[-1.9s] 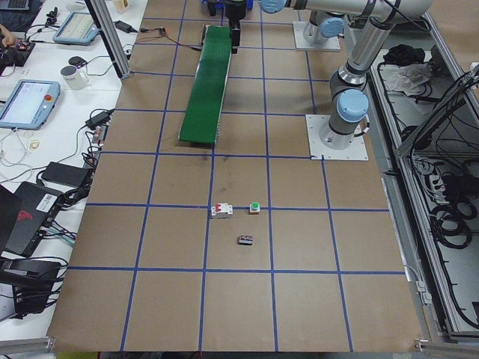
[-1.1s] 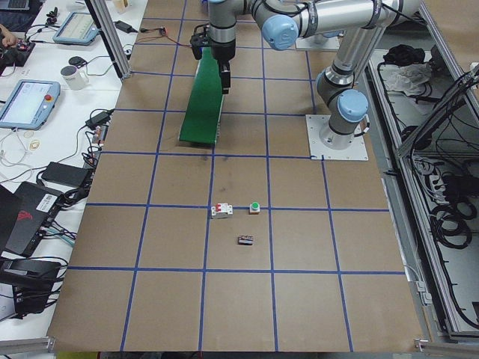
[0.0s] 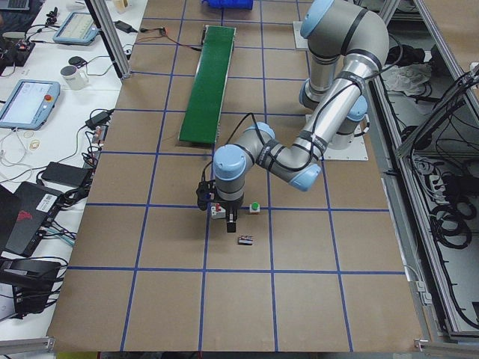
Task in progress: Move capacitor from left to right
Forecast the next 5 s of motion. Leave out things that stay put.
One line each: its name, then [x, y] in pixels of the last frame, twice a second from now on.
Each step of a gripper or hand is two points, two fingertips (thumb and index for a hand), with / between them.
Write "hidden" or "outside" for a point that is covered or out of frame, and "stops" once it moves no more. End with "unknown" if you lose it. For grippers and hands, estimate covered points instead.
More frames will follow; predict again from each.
small dark capacitor: [245, 240] [245, 240] [245, 240] [245, 240] [245, 240] [245, 240] [247, 237] [236, 210] [208, 165] [198, 144] [189, 124]
person's hand: outside outside outside outside outside outside [8, 44]/[16, 41] [10, 35]/[18, 32] [13, 13]/[19, 8] [12, 16]/[18, 12] [10, 20]/[18, 16]
robot's left gripper: [232, 229]/[232, 205] [237, 247]/[238, 224] [238, 253]/[239, 230] [239, 252]/[240, 229] [245, 250]/[245, 228] [246, 245]/[246, 235] [249, 239]/[249, 231] [241, 219]/[242, 210] [209, 172]/[211, 164] [197, 130]/[198, 124] [190, 130]/[192, 124]

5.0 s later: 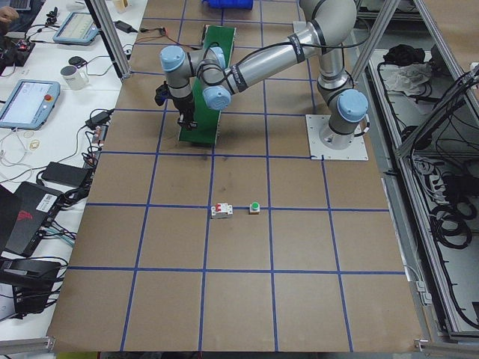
small dark capacitor: [189, 124] [190, 121] [196, 122] [198, 120] [200, 118] [201, 113] [203, 106] [204, 99] [205, 92] [207, 86] [208, 79]
person's hand: [10, 19]/[18, 16] [10, 24]/[19, 21] [16, 25]/[24, 22] stops
robot's left gripper: [190, 130]/[192, 124] [192, 126]/[193, 120] [196, 127]/[197, 122] [200, 128]/[201, 122] [198, 127]/[199, 116] [200, 112]/[201, 98] [215, 82]/[214, 68] [220, 62]/[219, 47] [218, 56]/[218, 41] [218, 52]/[217, 37] [217, 57]/[216, 42]
robot's right gripper: outside outside outside outside outside outside outside [229, 14]/[230, 3] [226, 22]/[227, 12] stops

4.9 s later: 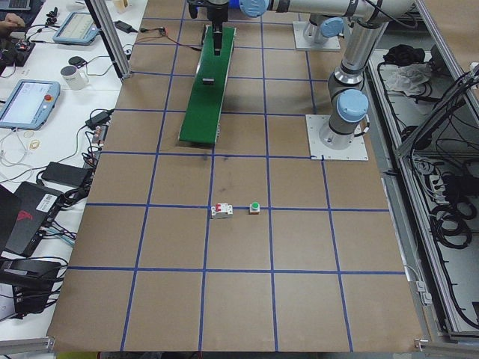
small dark capacitor: [208, 81] [209, 75] [211, 70] [212, 65] [213, 59] [214, 53] [215, 48] [216, 42] [217, 39] hidden hidden
person's hand: [17, 26]/[25, 24] [18, 27]/[26, 25] [18, 28]/[26, 25] [19, 29]/[27, 26] [19, 31]/[27, 28] [20, 32]/[28, 29] [21, 33]/[28, 29] stops
robot's right gripper: [226, 22]/[227, 12] [226, 23]/[226, 12] [218, 32]/[219, 23] [211, 34]/[212, 26] [210, 36]/[212, 27] [214, 43]/[217, 35] [215, 46]/[218, 39] [218, 48]/[219, 43] [216, 35]/[216, 32] outside outside

